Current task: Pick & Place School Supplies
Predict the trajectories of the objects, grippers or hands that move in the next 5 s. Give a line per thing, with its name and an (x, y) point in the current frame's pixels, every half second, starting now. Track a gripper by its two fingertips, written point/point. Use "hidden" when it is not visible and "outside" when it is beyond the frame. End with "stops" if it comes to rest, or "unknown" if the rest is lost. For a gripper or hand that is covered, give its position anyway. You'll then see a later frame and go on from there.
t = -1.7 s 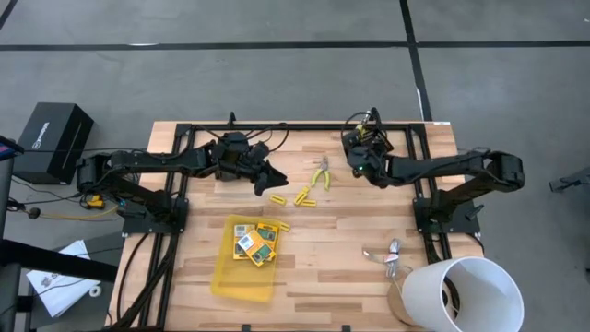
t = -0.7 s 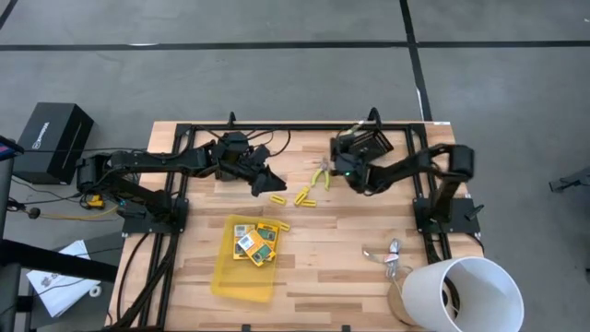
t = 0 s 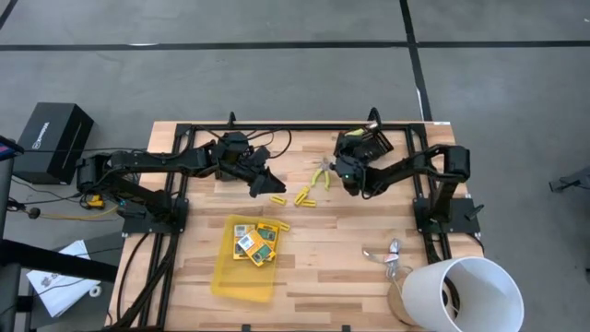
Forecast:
yellow-green handled pliers: (360, 132) (360, 135) (360, 138) (360, 141) (362, 144) (362, 146) (362, 146) (362, 147) (362, 148) hidden hidden
robot's left gripper: (285, 186)/(286, 190) (284, 189)/(284, 193) (284, 191)/(283, 194) (284, 191)/(283, 194) (284, 190)/(284, 194) (285, 190)/(284, 194) (285, 189)/(284, 193) (285, 183)/(286, 188) (277, 180)/(280, 185) (272, 169)/(275, 174) (266, 163)/(269, 169)
robot's right gripper: (340, 134)/(340, 134) (343, 134)/(343, 134) (348, 133)/(346, 135) (347, 131)/(344, 134) (339, 112)/(339, 115) (347, 146)/(352, 147) (357, 153)/(363, 154) (348, 175)/(354, 175) (324, 188)/(330, 187) (328, 181)/(336, 180) (321, 188)/(330, 188)

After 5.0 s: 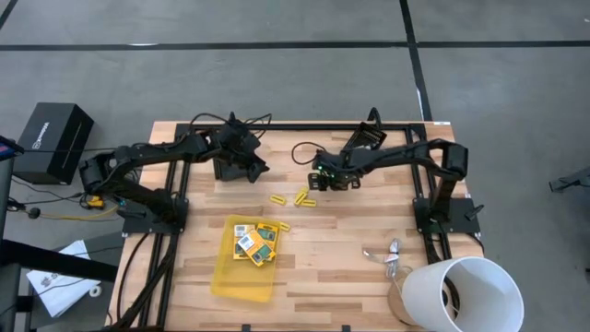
yellow-green handled pliers: (322, 173) (322, 173) (322, 173) (319, 173) (312, 162) (345, 137) (354, 140) (360, 141) (361, 143) (359, 146) (358, 148)
robot's right gripper: (321, 188)/(330, 188) (321, 183)/(330, 183) (323, 186)/(331, 186) (328, 187)/(329, 187) (313, 172)/(314, 172) (351, 142)/(353, 142) (365, 139)/(367, 139) (369, 142)/(370, 142) (375, 153)/(376, 154) (366, 154)/(367, 155) (368, 152)/(369, 152)

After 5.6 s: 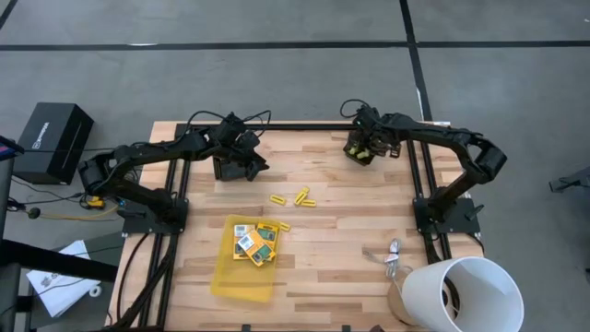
robot's left gripper: (266, 161)/(269, 167) (267, 160)/(270, 165) (273, 178)/(273, 185) (280, 194)/(282, 201) (297, 177)/(302, 185) (299, 184)/(304, 192) (297, 189)/(304, 197) (296, 184)/(304, 191) (298, 183)/(305, 190) (298, 190)/(307, 200) (295, 198)/(304, 207)
robot's right gripper: (363, 150)/(370, 152) (348, 139)/(357, 141) (328, 148)/(335, 147) (327, 142)/(335, 139) (333, 145)/(337, 138) (342, 139)/(346, 131) (342, 139)/(346, 130) (344, 137)/(348, 129) (357, 114)/(360, 107) (357, 117)/(360, 110) (354, 120)/(357, 114)

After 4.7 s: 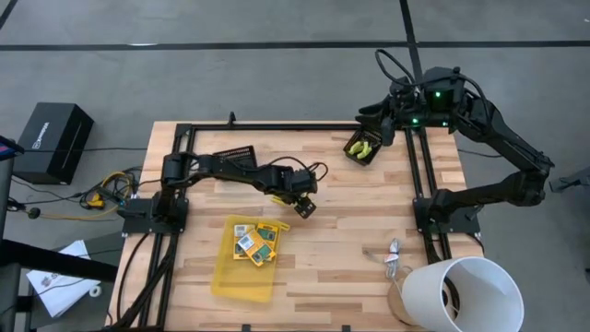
robot's left gripper: (296, 195)/(305, 204) (296, 198)/(304, 207) (298, 197)/(305, 204) (300, 199)/(303, 201) (301, 199)/(303, 201) (306, 189)/(306, 189) (303, 184)/(309, 191) (299, 188)/(307, 196) (301, 195)/(308, 203) (302, 200)/(309, 208) (311, 202)/(311, 202)

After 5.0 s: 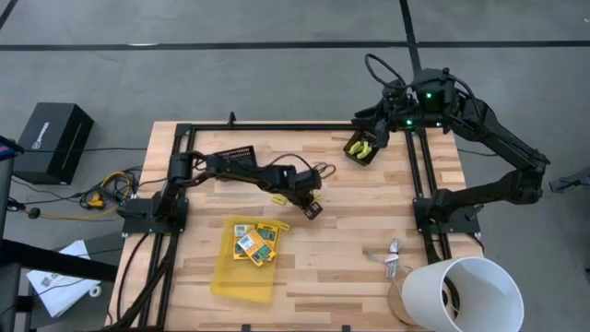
robot's left gripper: (311, 202)/(311, 202) (317, 190)/(317, 190) (310, 182)/(316, 188) (307, 178)/(314, 187) (303, 182)/(310, 190) (311, 193)/(313, 195) (320, 167)/(321, 168) (277, 144)/(278, 145) (239, 151)/(240, 152) (242, 161)/(243, 162) (244, 159)/(247, 162)
robot's right gripper: (352, 121)/(355, 116) (348, 119)/(351, 114) (348, 120)/(351, 115) (348, 120)/(351, 115) (348, 121)/(351, 115) (348, 121)/(351, 115) (350, 116)/(353, 110) (347, 106)/(350, 101) (341, 110)/(343, 104) (329, 111)/(332, 106) (330, 109)/(332, 104)

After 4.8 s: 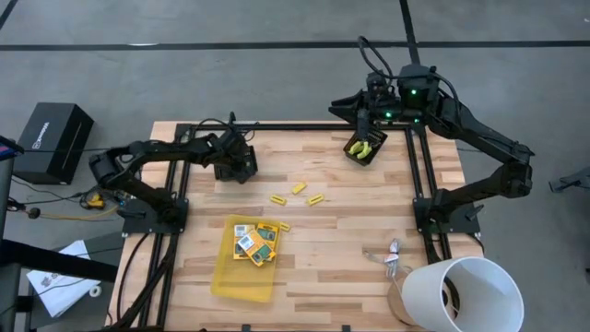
small yellow eraser: (299, 188) (299, 188) (299, 188) (299, 188) (299, 188) hidden hidden hidden hidden (285, 151) (246, 159)
robot's left gripper: (244, 163)/(246, 166) (242, 145)/(246, 149) (262, 162)/(263, 169) (290, 177)/(293, 186) (294, 180)/(299, 188) (295, 181)/(300, 190) (296, 185)/(301, 193) (296, 188)/(298, 192) (305, 180)/(305, 181) (285, 139)/(286, 140) (238, 161)/(239, 162)
robot's right gripper: (330, 109)/(332, 104) (329, 105)/(331, 100) (332, 85)/(334, 78) (335, 91)/(335, 83) (347, 96)/(347, 87) (348, 94)/(348, 85) (348, 94)/(348, 85) (347, 96)/(347, 88) (349, 91)/(349, 82) (351, 84)/(352, 76) (353, 82)/(353, 74)

